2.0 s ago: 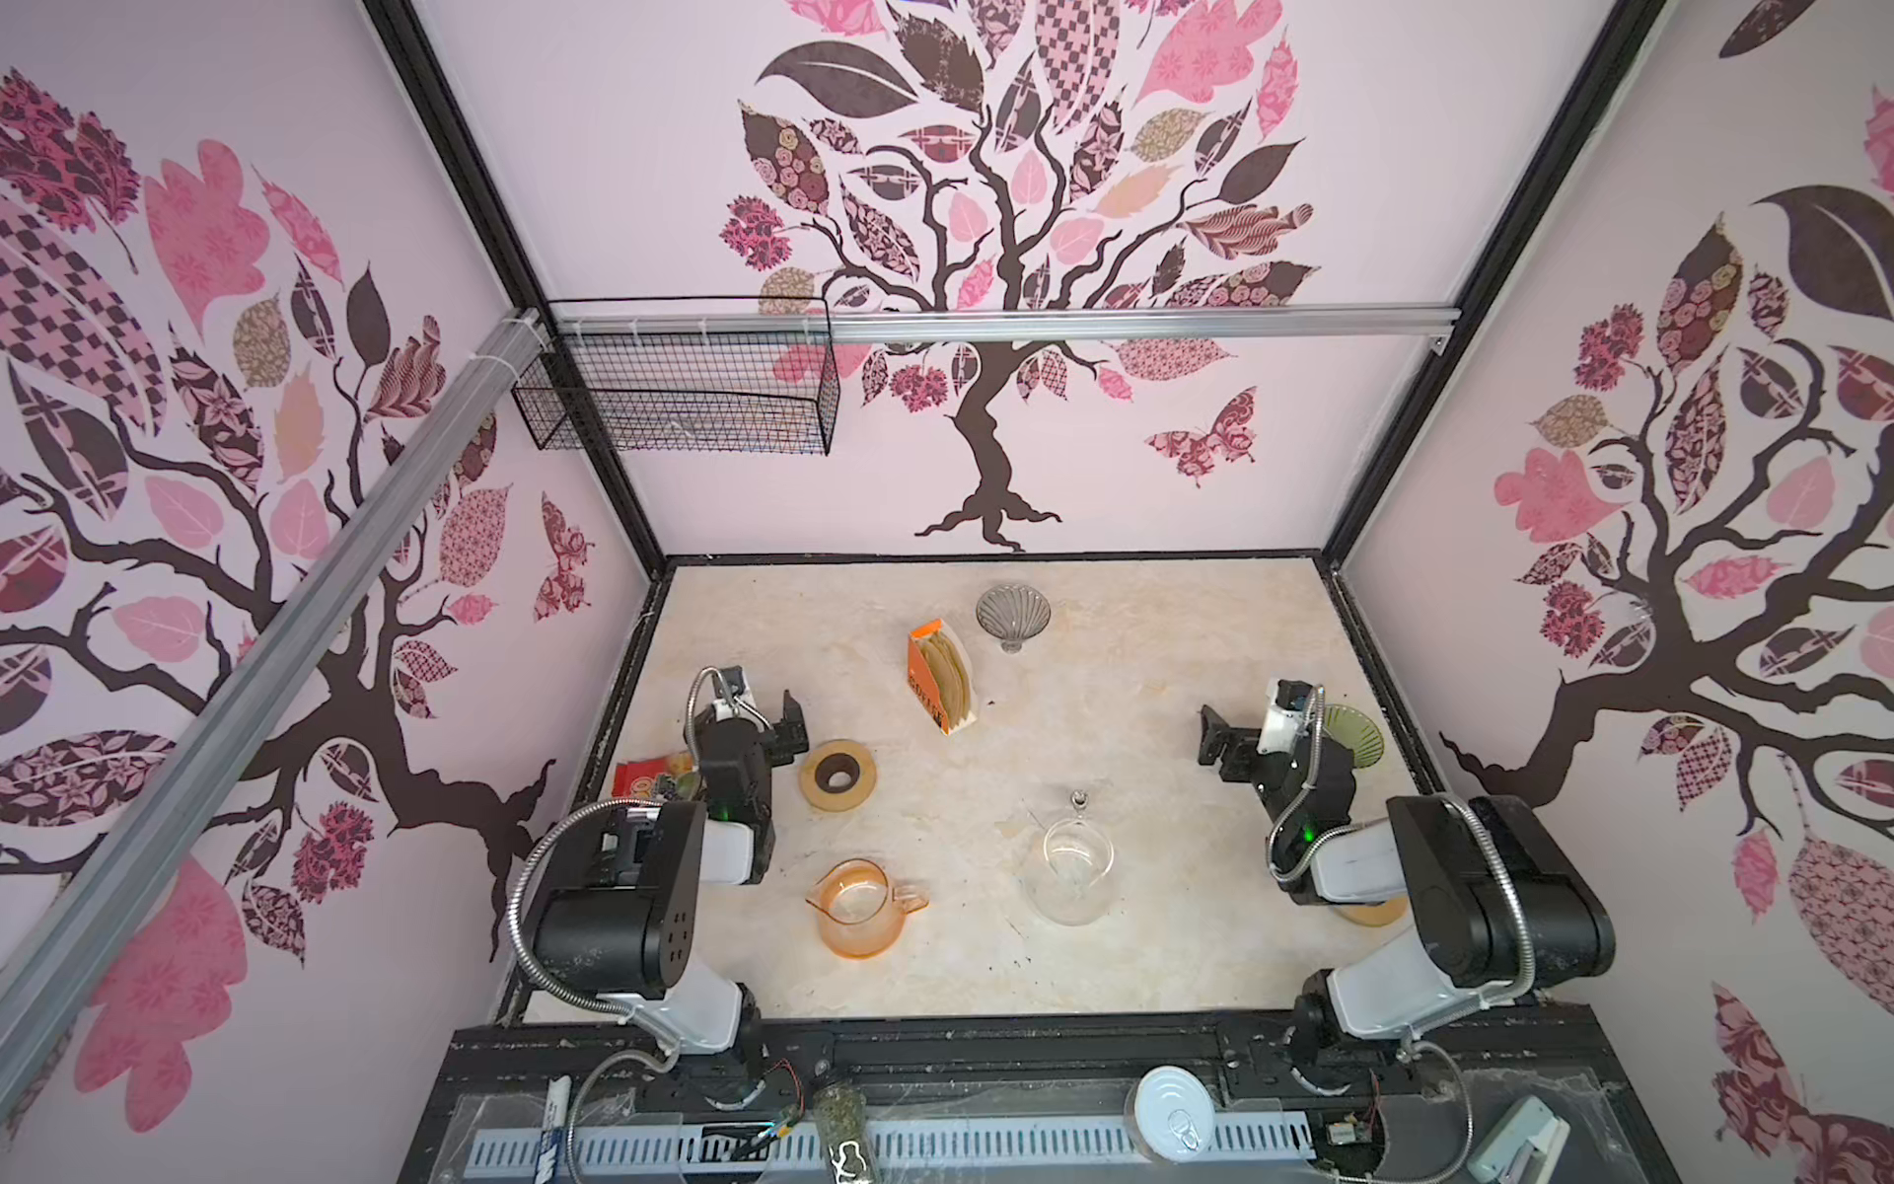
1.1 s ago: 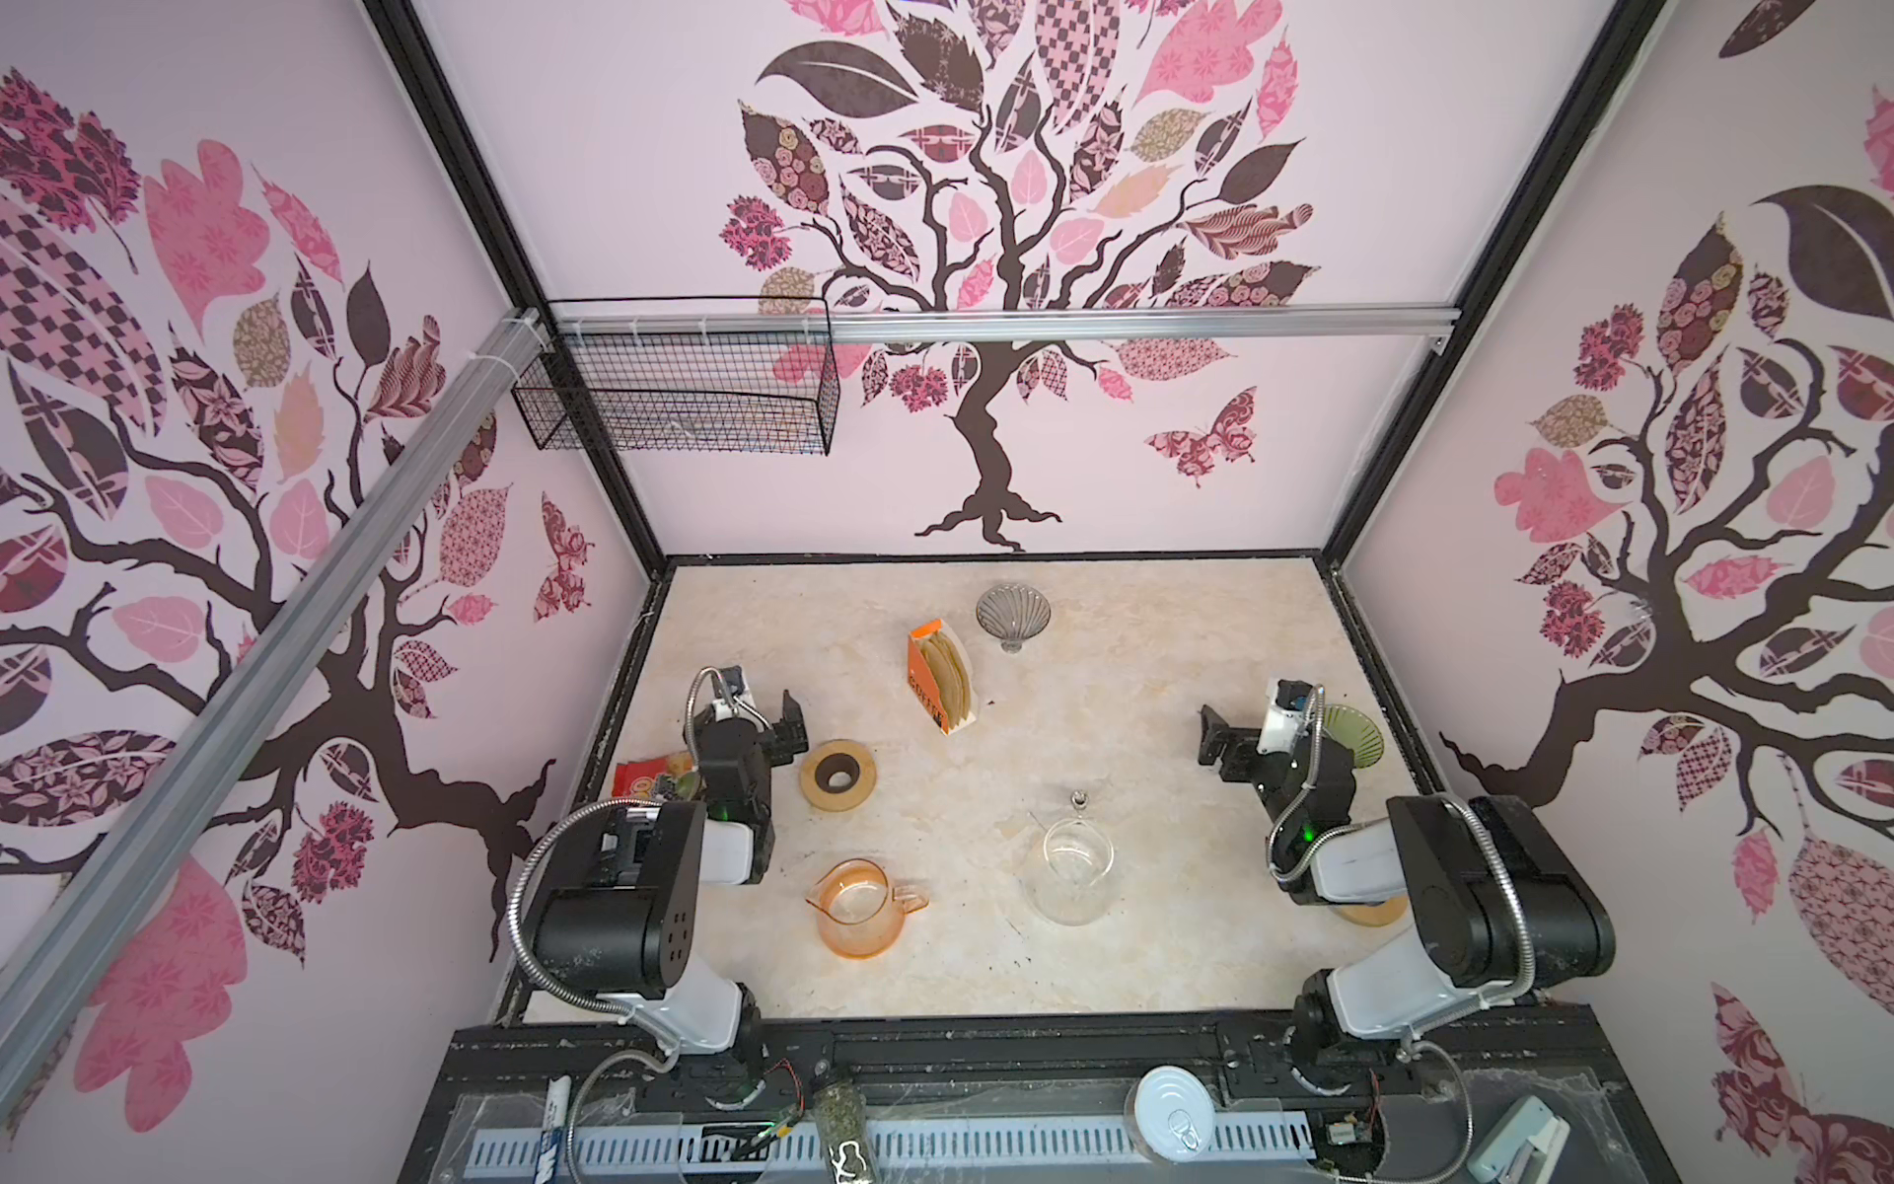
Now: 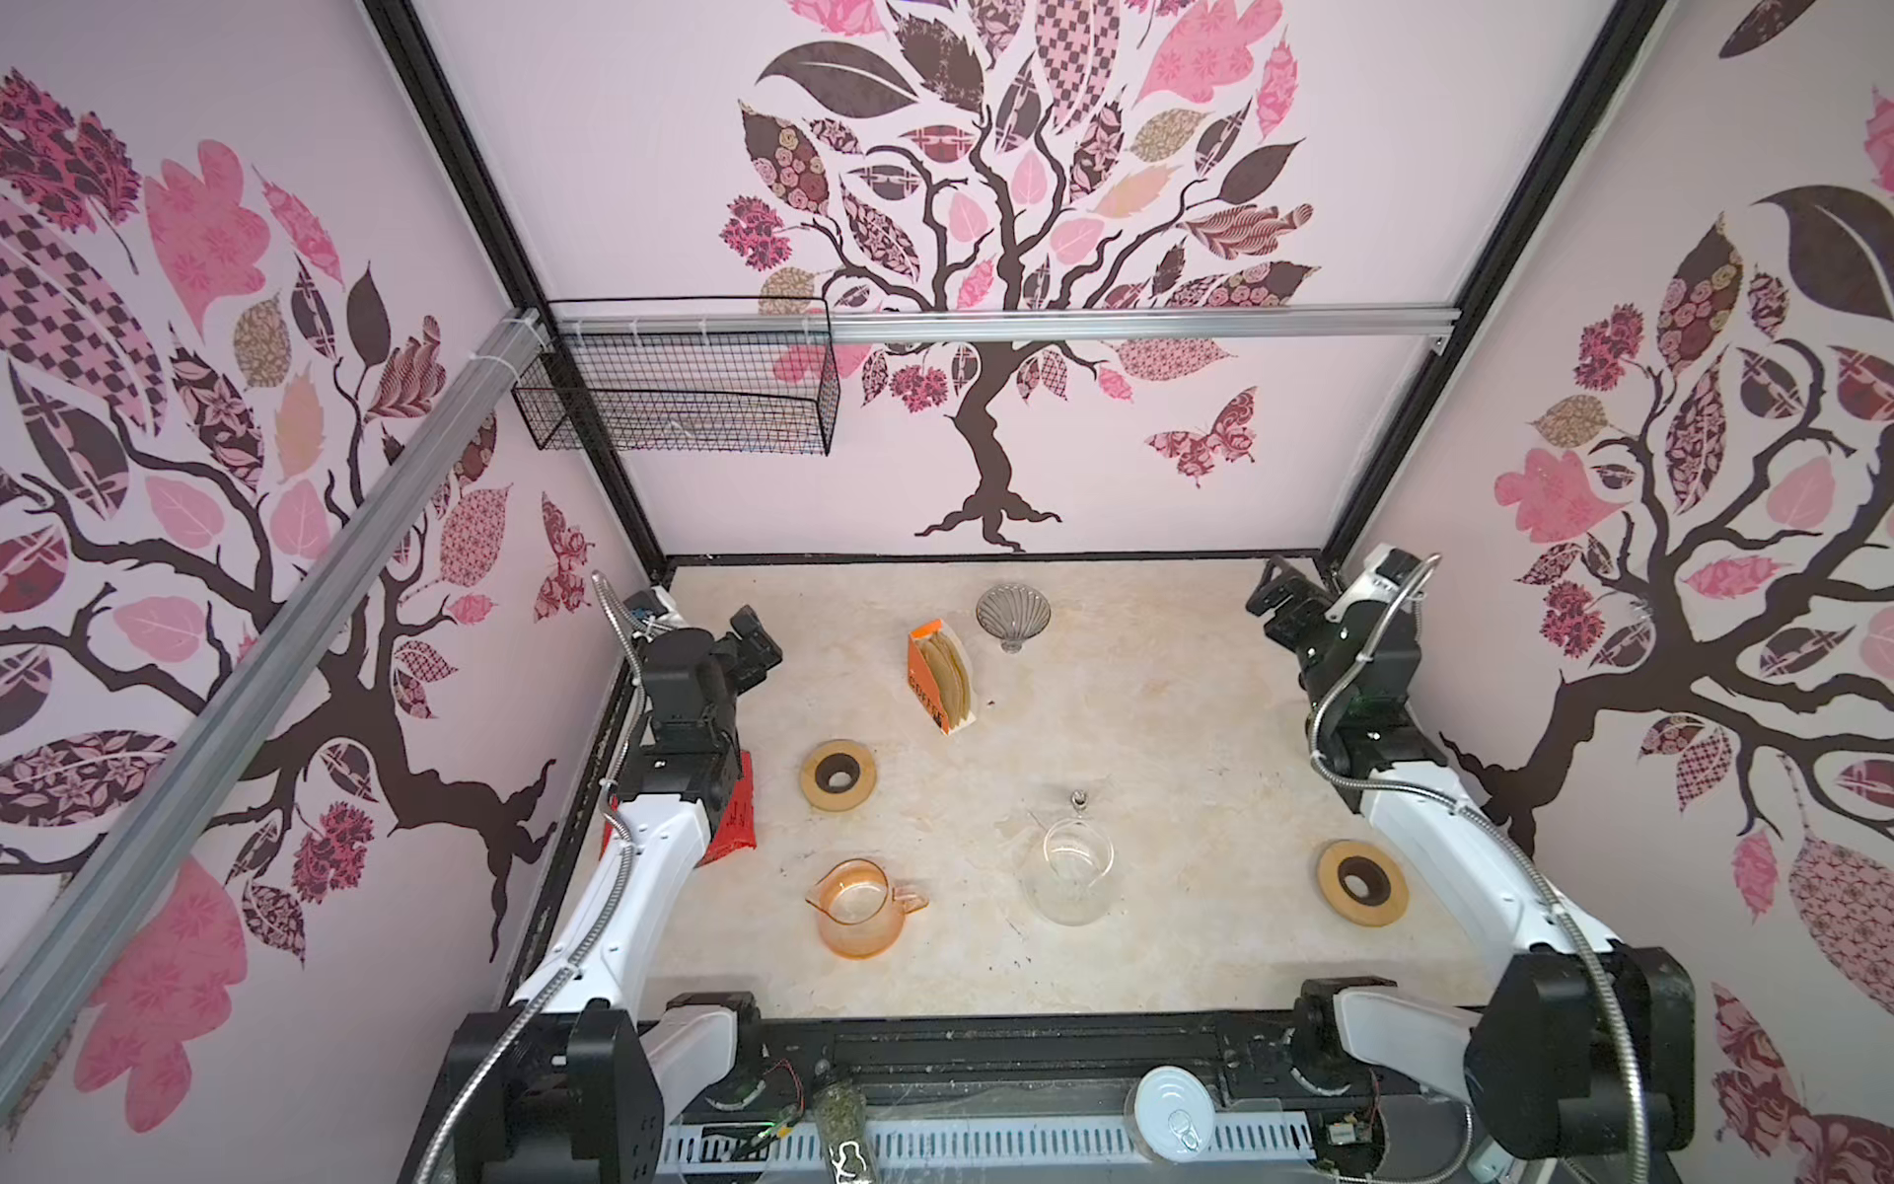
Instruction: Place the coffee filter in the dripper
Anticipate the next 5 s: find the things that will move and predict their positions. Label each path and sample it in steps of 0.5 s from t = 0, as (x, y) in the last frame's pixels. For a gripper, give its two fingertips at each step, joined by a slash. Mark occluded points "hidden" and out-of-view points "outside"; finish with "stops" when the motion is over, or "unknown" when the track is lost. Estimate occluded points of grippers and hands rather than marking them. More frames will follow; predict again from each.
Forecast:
clear glass carafe: (1068, 864) (1068, 864) (1068, 864) (1068, 864) (1069, 864) (1070, 863) (1064, 850) (1056, 808) stops
left gripper: (746, 607)/(778, 651) (817, 599)/(849, 641) (937, 713)/(951, 758) (991, 800)/(984, 849) (1025, 842)/(1007, 893) (1040, 848)/(1026, 898) (1045, 833)/(1030, 884) (1033, 796)/(1018, 850) (1024, 781)/(1009, 835) (1012, 767)/(1003, 826) (909, 707)/(917, 764)
right gripper: (1275, 559)/(1246, 607) (1304, 567)/(1270, 603) (1218, 655)/(1183, 695) (1170, 775)/(1147, 824) (1142, 845)/(1128, 900) (1125, 847)/(1113, 900) (1111, 831)/(1096, 884) (1086, 796)/(1071, 847) (1101, 778)/(1083, 829) (1166, 767)/(1145, 814) (1163, 767)/(1142, 814)

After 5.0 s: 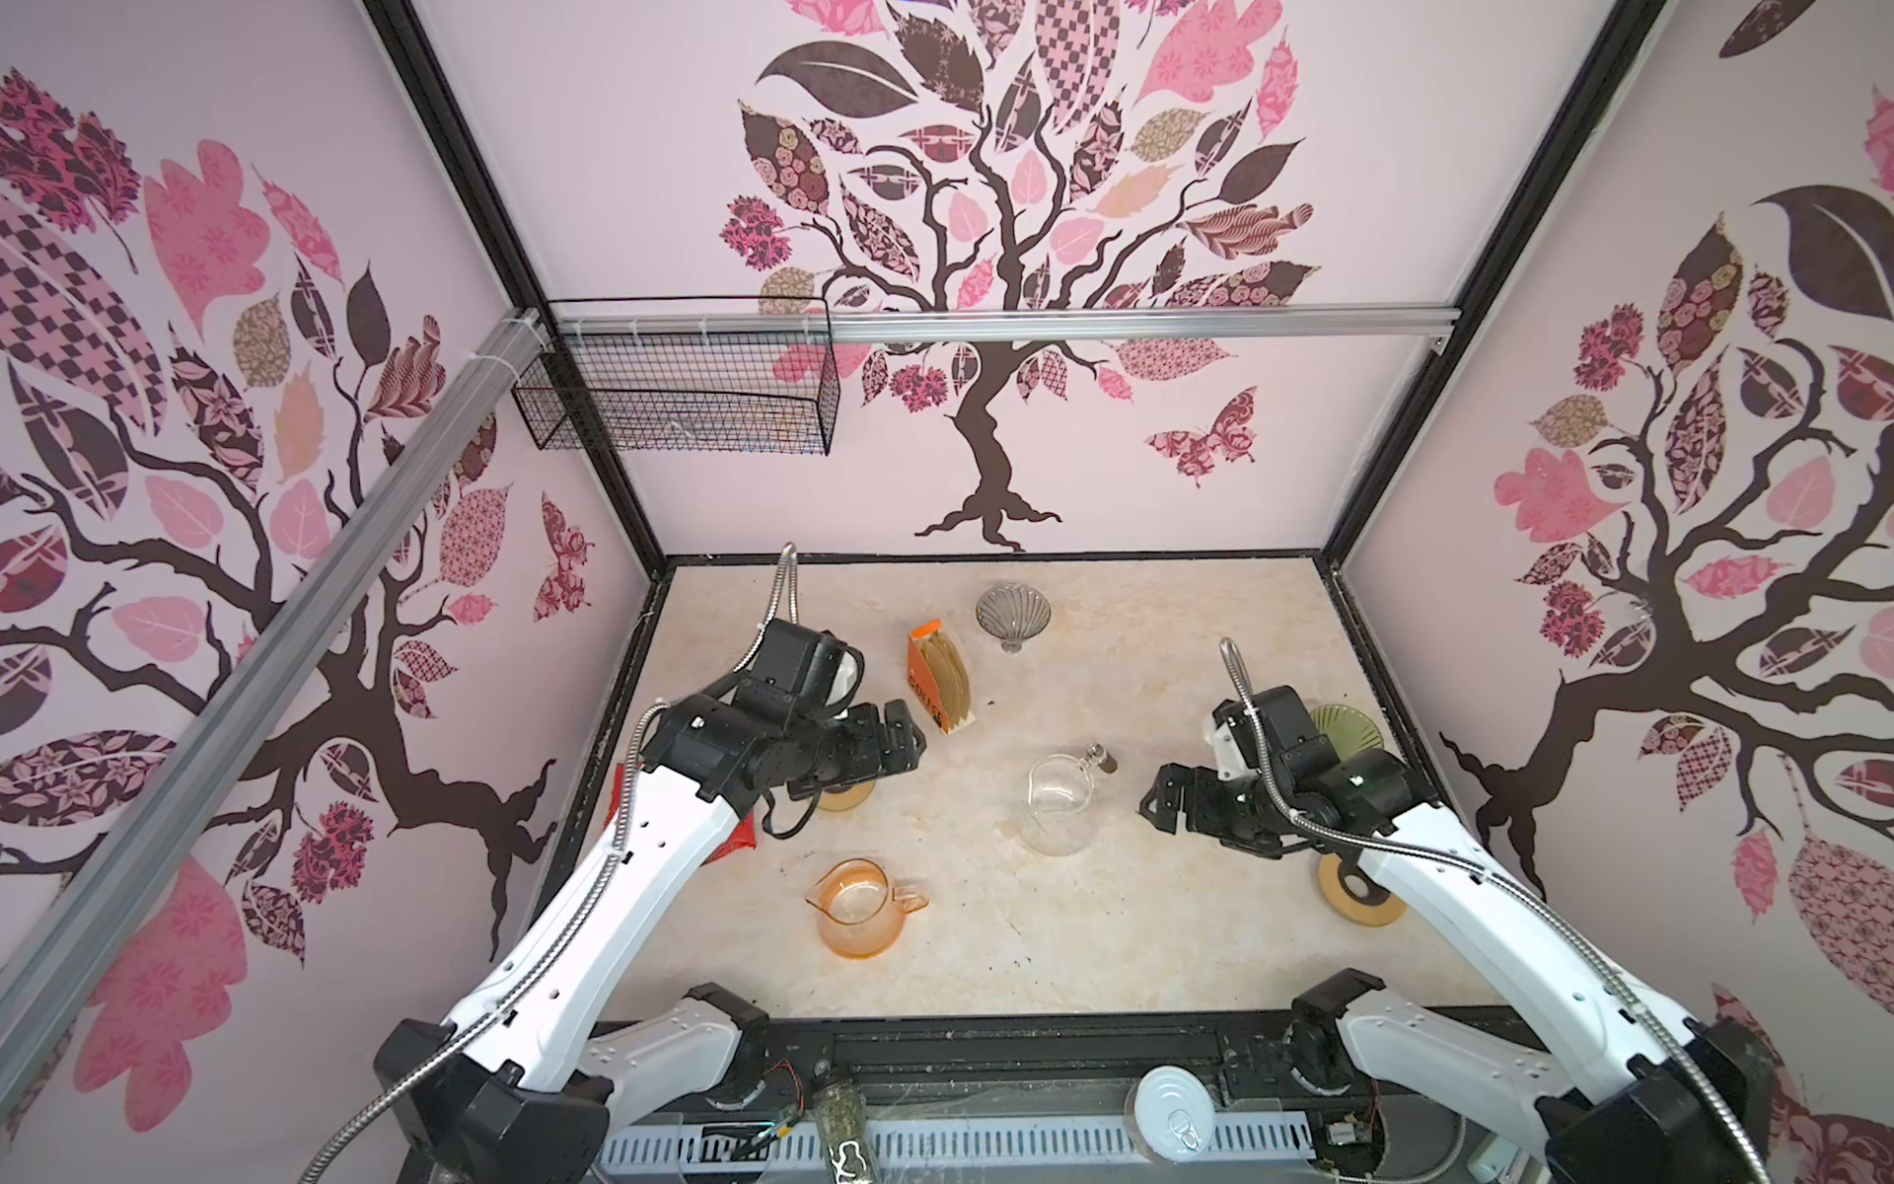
left gripper: (909, 707)/(917, 764) (834, 693)/(859, 736) (799, 711)/(833, 741) (798, 731)/(831, 760) (808, 741)/(839, 747) (824, 768)/(846, 754) (828, 775)/(848, 760) (826, 770)/(840, 755) (829, 767)/(840, 755) (832, 761)/(840, 749) (832, 749)/(840, 737)
right gripper: (1163, 767)/(1142, 814) (1156, 741)/(1124, 779) (1150, 723)/(1119, 748) (1141, 724)/(1114, 745) (1137, 728)/(1110, 748) (1128, 736)/(1104, 752) (1121, 740)/(1101, 752) (1119, 743)/(1101, 755) (1116, 743)/(1101, 755) (1113, 743)/(1098, 755) (1104, 728)/(1095, 740)

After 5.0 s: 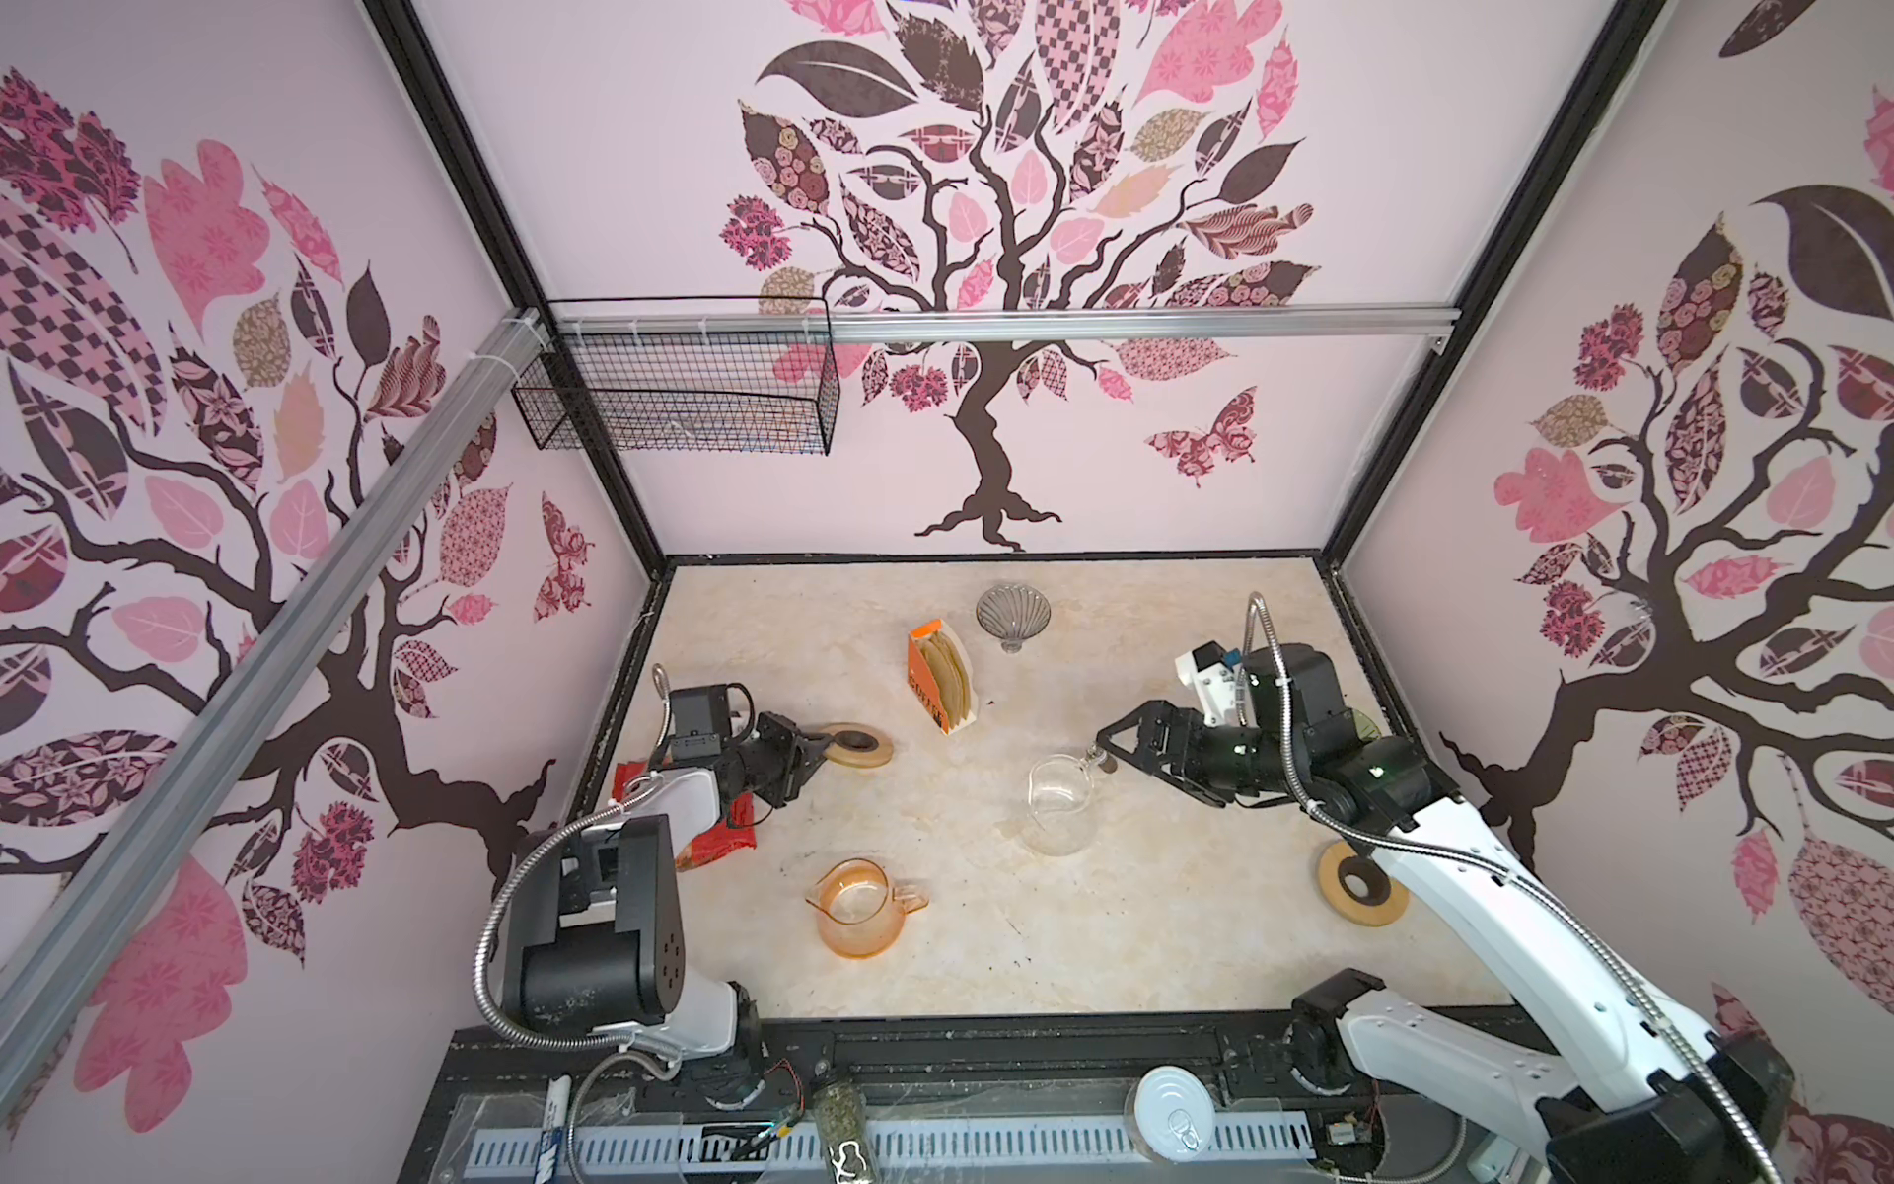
wooden ring dripper holder: (852, 743) (855, 702) (944, 657) (1045, 713) (1074, 755) (1074, 760) (1071, 769) stops
left gripper: (832, 749)/(840, 737) (832, 707)/(840, 696) (914, 660)/(923, 648) (1018, 704)/(1027, 693) (1048, 743)/(1056, 731) (1048, 749)/(1059, 737) (1045, 757)/(1057, 745) (1040, 764)/(1052, 752) stops
right gripper: (1104, 728)/(1095, 740) (1104, 725)/(1095, 737) (1127, 699)/(1119, 710) (1136, 710)/(1127, 722) (1127, 731)/(1119, 746) (1122, 737)/(1113, 751) stops

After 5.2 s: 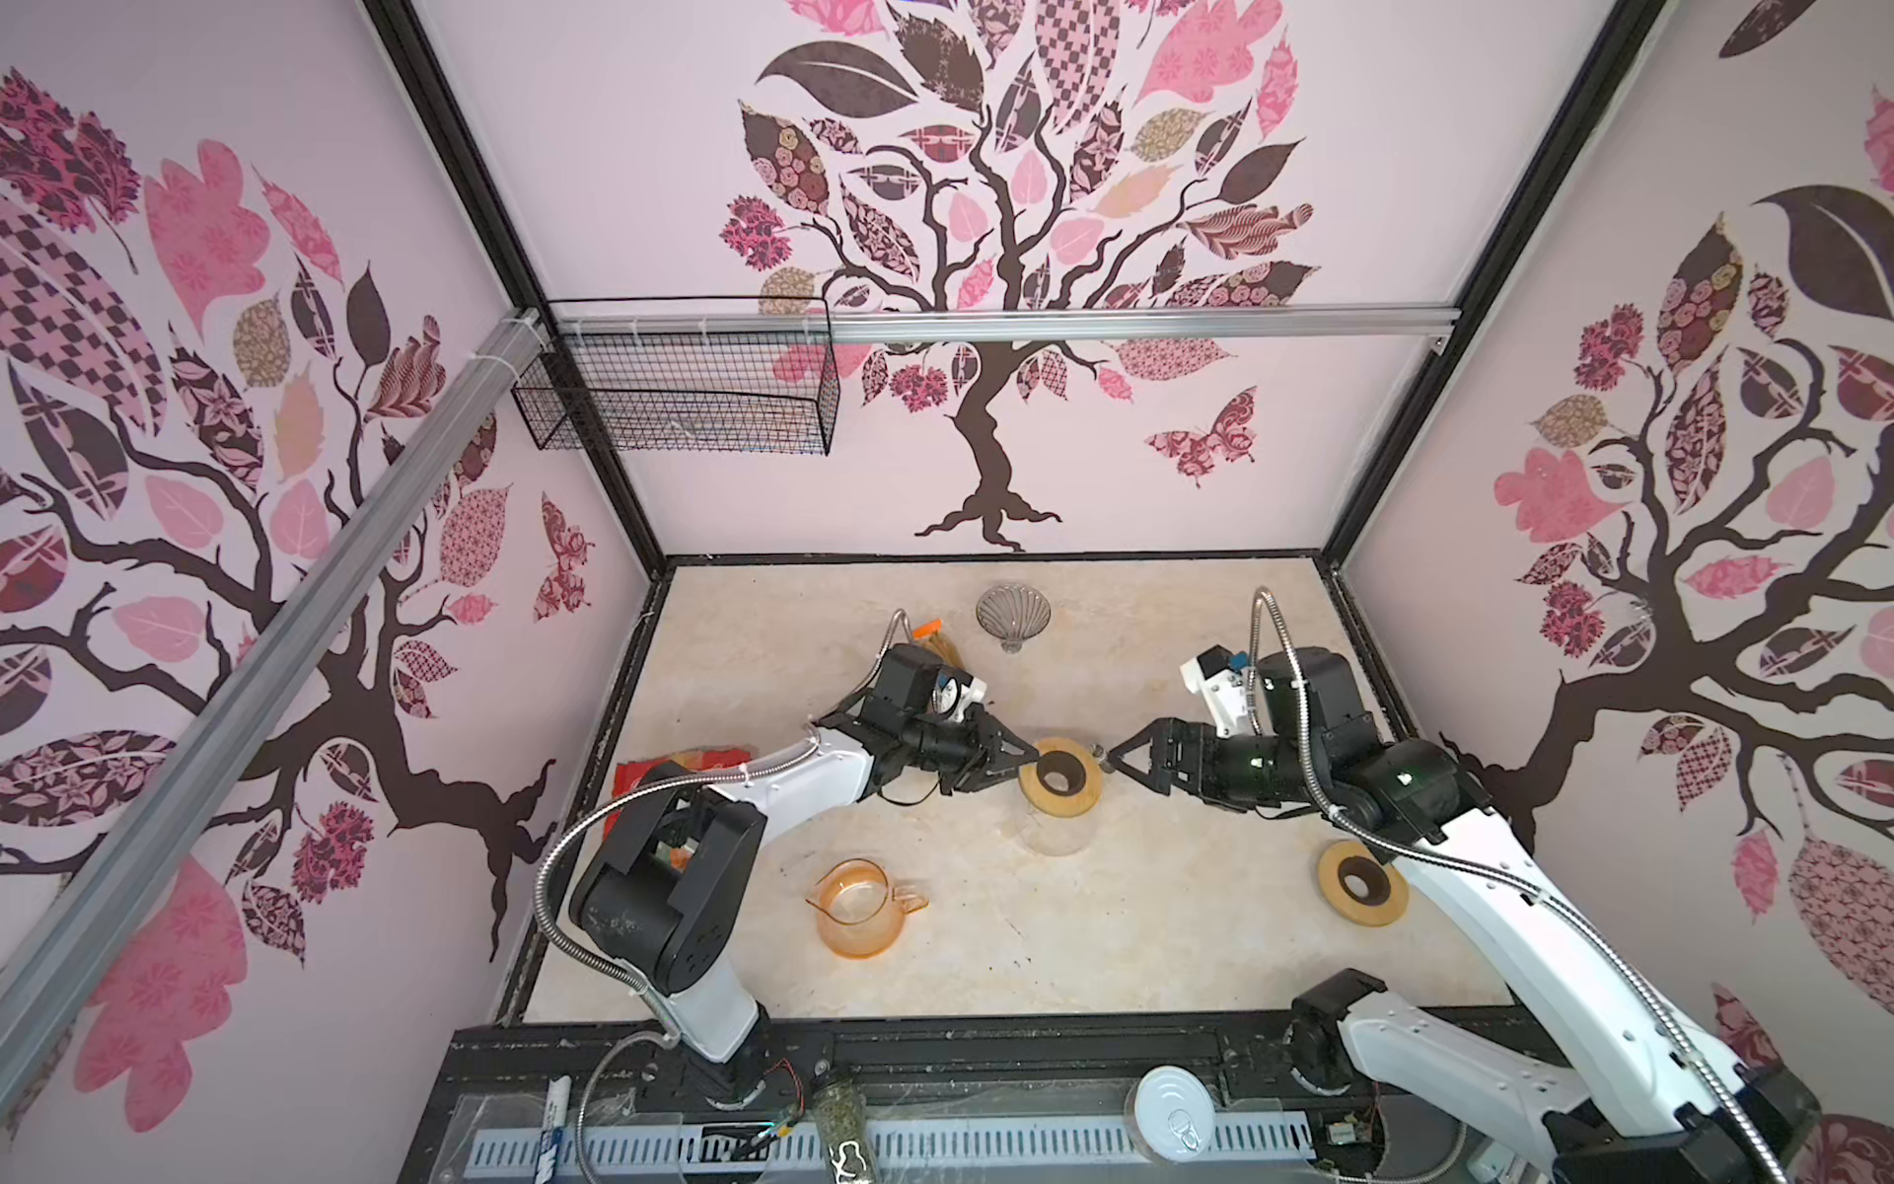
left gripper: (1030, 767)/(1042, 755) (1018, 772)/(1040, 749) (1003, 773)/(1033, 738) (1005, 781)/(1036, 747) (1015, 793)/(1048, 761) (1018, 793)/(1050, 759) (1022, 792)/(1055, 757) (1017, 784)/(1051, 749) (1002, 744)/(1037, 712) (1007, 674)/(1039, 648) (1024, 628)/(1054, 604)

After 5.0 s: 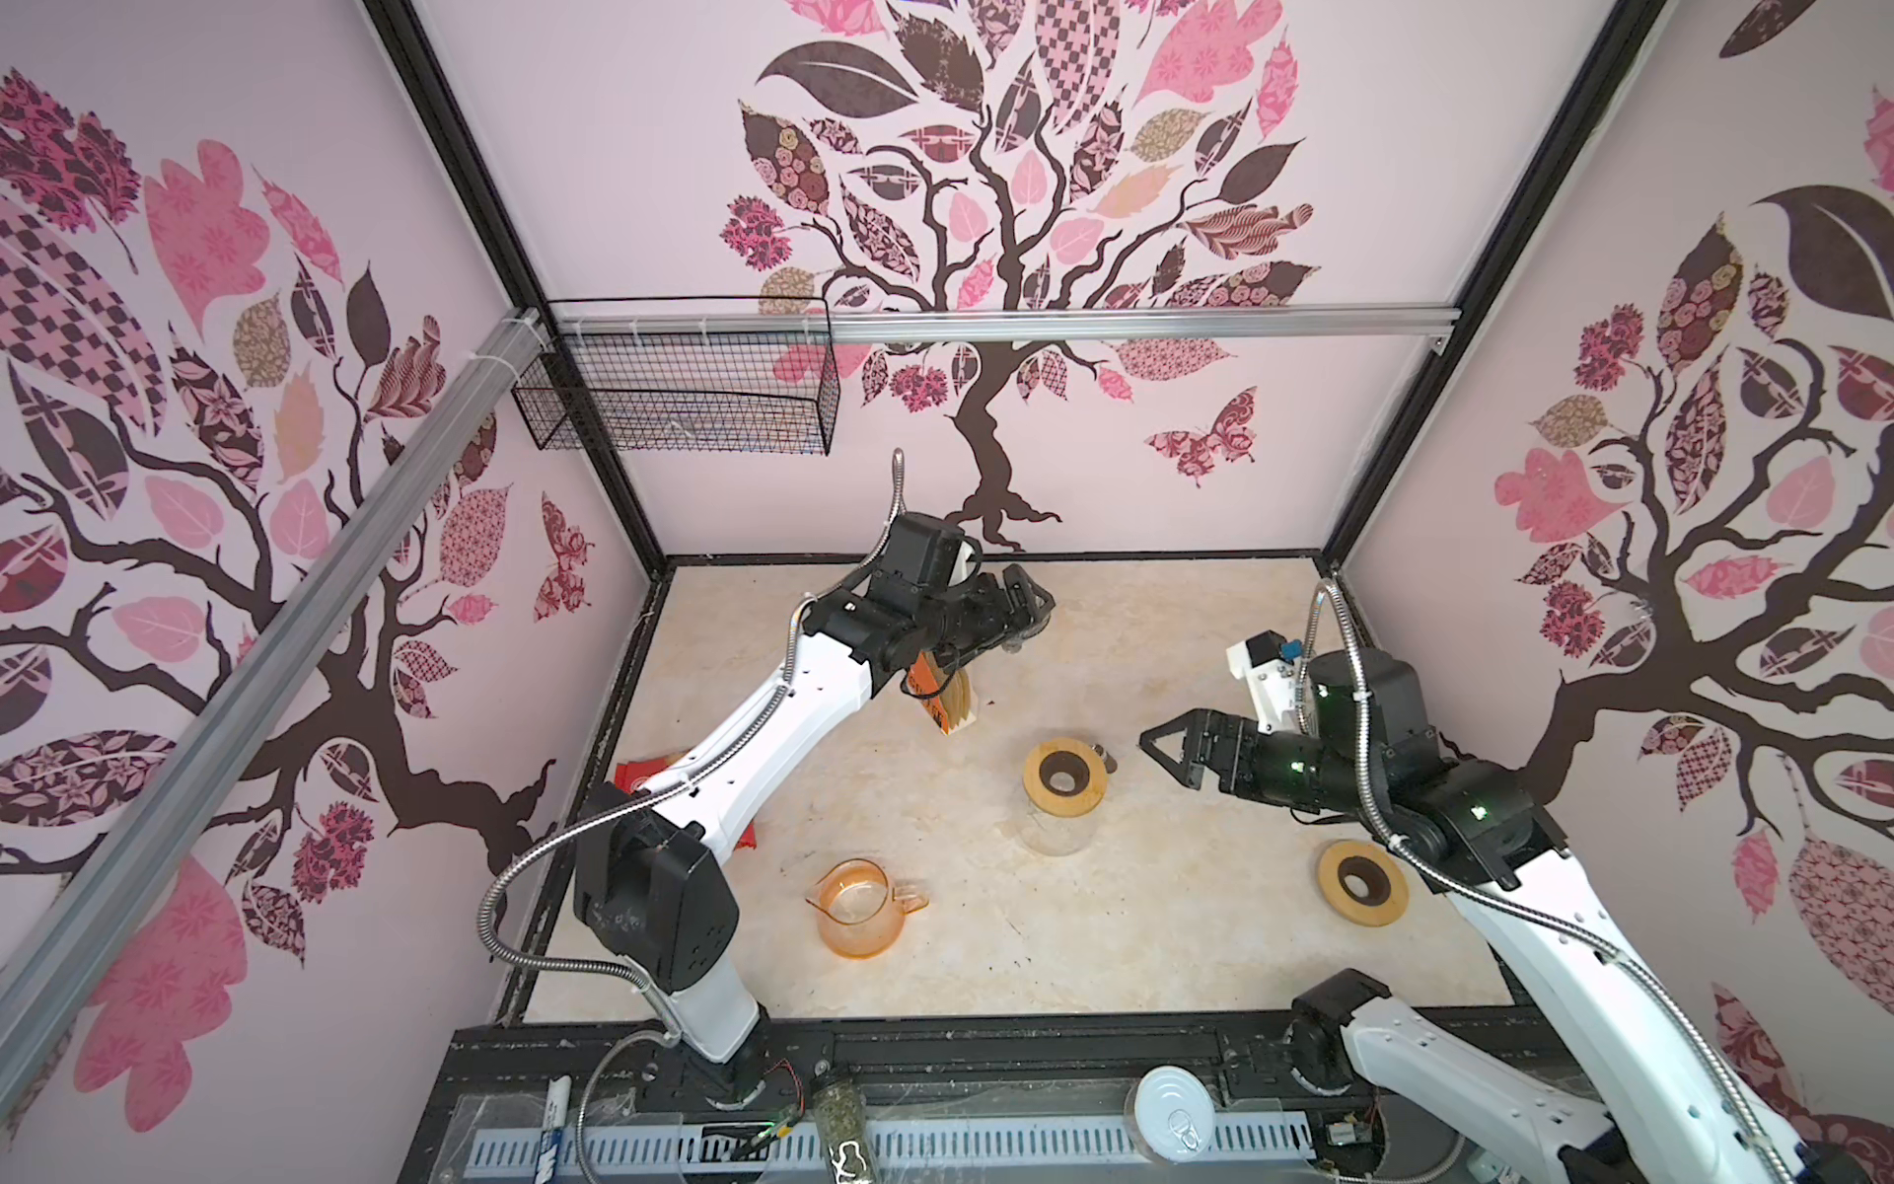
grey ribbed glass dripper: (1012, 613) (1012, 613) (1012, 613) (1015, 613) (1018, 613) (1022, 613) (1026, 613) (1036, 610) (1053, 589) (1041, 583) (1024, 593)
left gripper: (1024, 628)/(1054, 604) (1022, 617)/(1047, 595) (1006, 630)/(1030, 613) (1003, 629)/(1024, 611) (1000, 628)/(1018, 610) (1000, 624)/(1018, 608) (1001, 619)/(1019, 604) (1008, 612)/(1023, 599) (1019, 591)/(1031, 579) (1002, 593)/(1012, 581) (980, 610)/(988, 598)
right gripper: (1145, 728)/(1136, 740) (1146, 730)/(1137, 744) (1142, 740)/(1133, 752) (1142, 740)/(1133, 752) (1142, 740)/(1133, 752) (1142, 740)/(1133, 752) (1142, 740)/(1133, 752) (1142, 740)/(1133, 752) (1144, 738)/(1135, 750) (1156, 704)/(1147, 716) (1169, 664)/(1160, 675)

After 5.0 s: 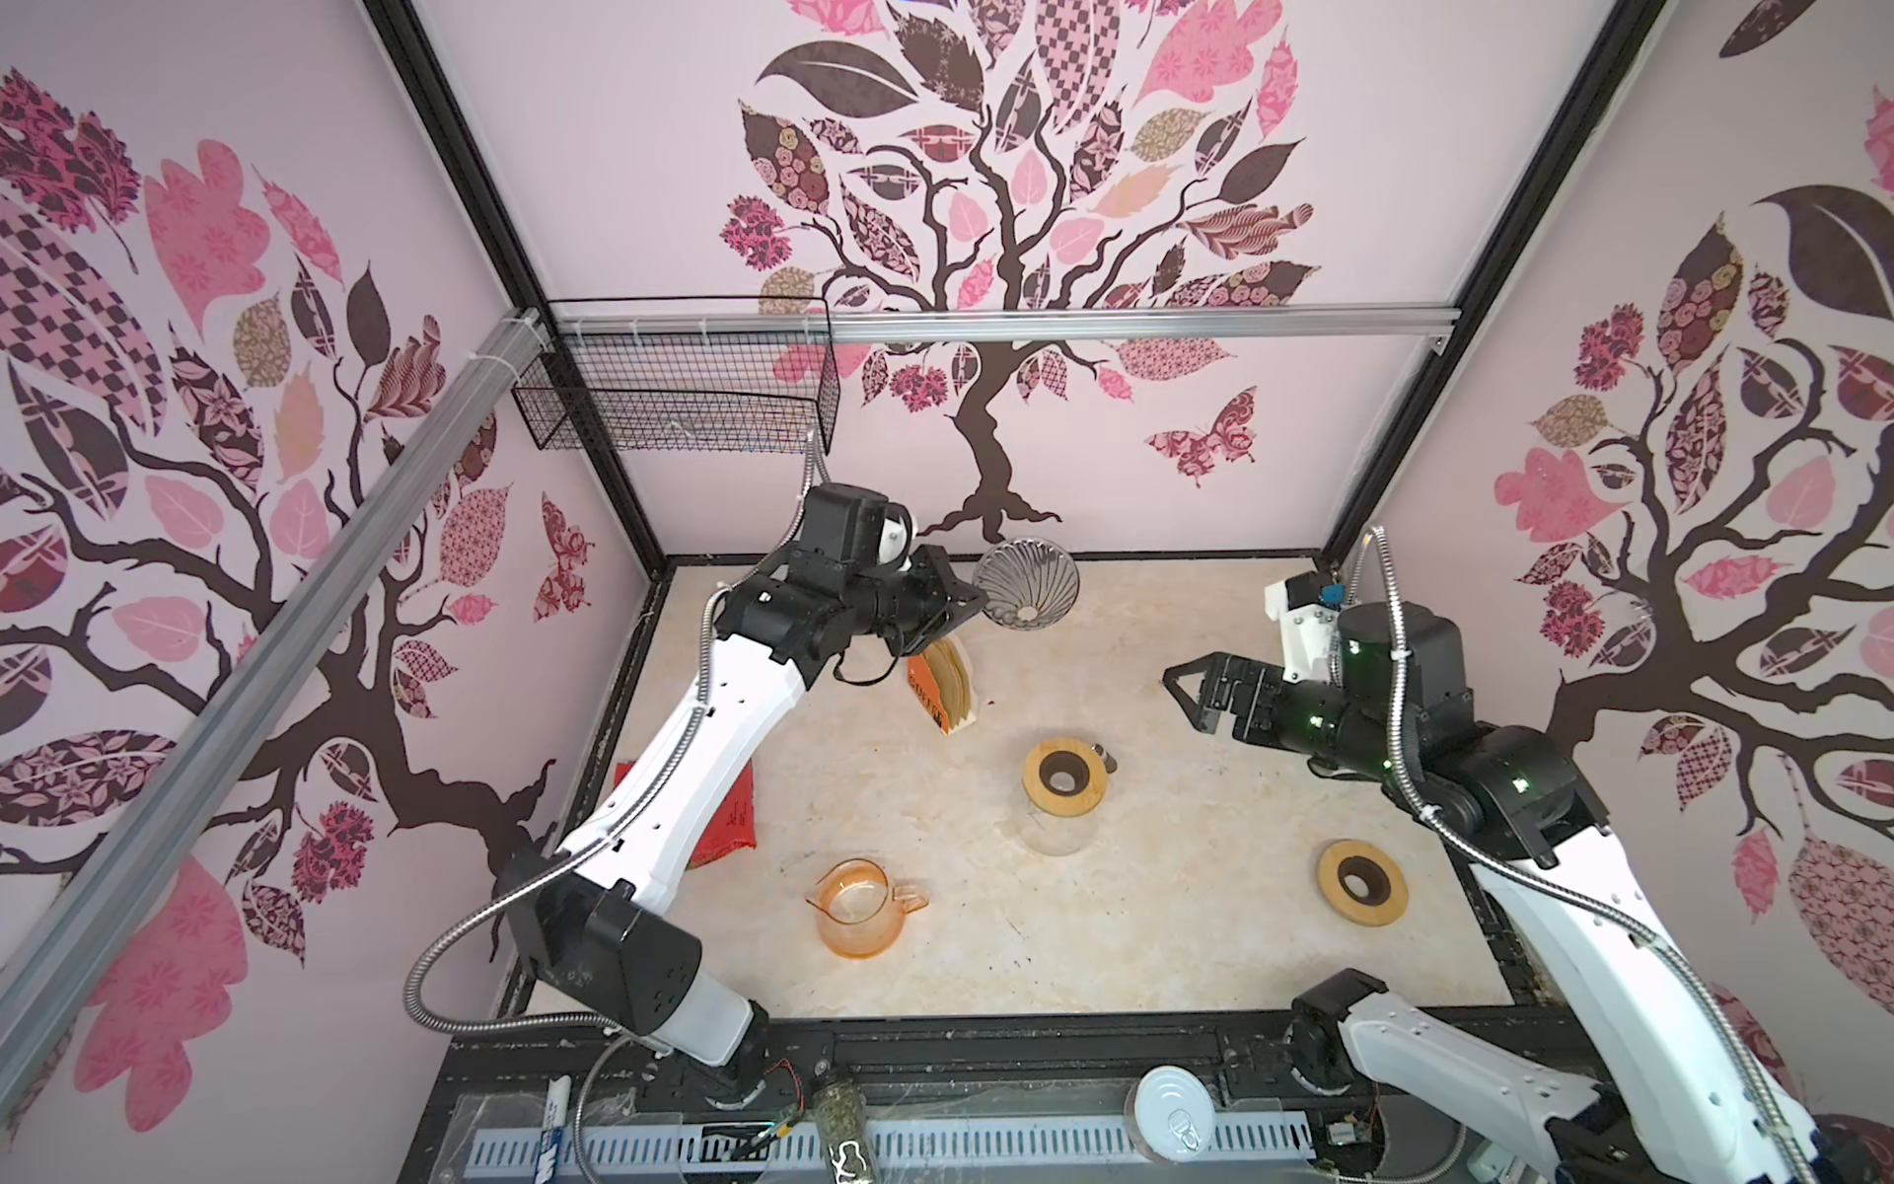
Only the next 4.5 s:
grey ribbed glass dripper: (1024, 586) (1027, 681) (1059, 719) (1068, 741) stops
left gripper: (980, 604)/(988, 592) (980, 699)/(988, 687) (1012, 729)/(1021, 717) (1023, 742)/(1032, 730) stops
right gripper: (1169, 666)/(1160, 678) (1166, 630)/(1157, 642) (1149, 670)/(1140, 682) (1143, 705)/(1134, 720) (1134, 715)/(1126, 728) (1123, 721)/(1114, 734) (1113, 725)/(1104, 739) stops

